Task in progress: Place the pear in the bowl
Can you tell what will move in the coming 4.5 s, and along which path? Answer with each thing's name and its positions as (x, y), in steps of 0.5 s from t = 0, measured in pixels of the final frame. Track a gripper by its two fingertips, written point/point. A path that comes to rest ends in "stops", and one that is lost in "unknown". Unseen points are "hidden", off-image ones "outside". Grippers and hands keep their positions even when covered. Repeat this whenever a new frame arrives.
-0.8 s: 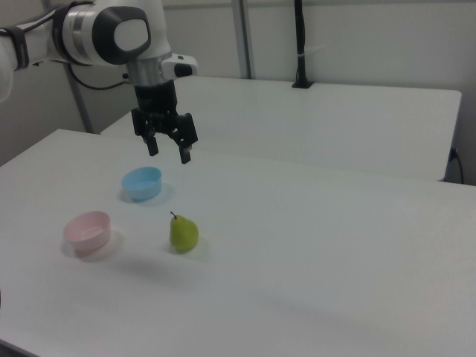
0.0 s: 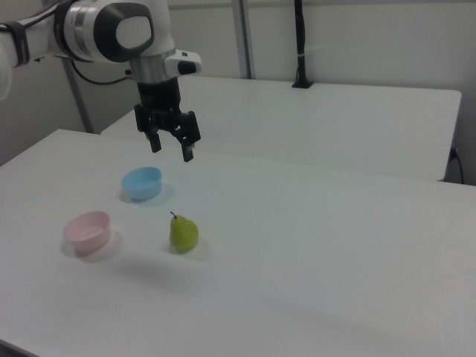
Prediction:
green pear: (184, 234) (184, 234) (184, 234) (182, 234) (171, 224) (146, 198) (121, 173) (103, 192) (87, 217) (93, 225)
gripper: (188, 160)/(159, 152) (196, 172)/(164, 165) (200, 216)/(169, 209) (192, 233)/(162, 228) (191, 237)/(170, 234) (184, 186)/(162, 184) (140, 175)/(118, 173) (99, 193)/(78, 192) (98, 222)/(77, 221) (105, 219)/(75, 219)

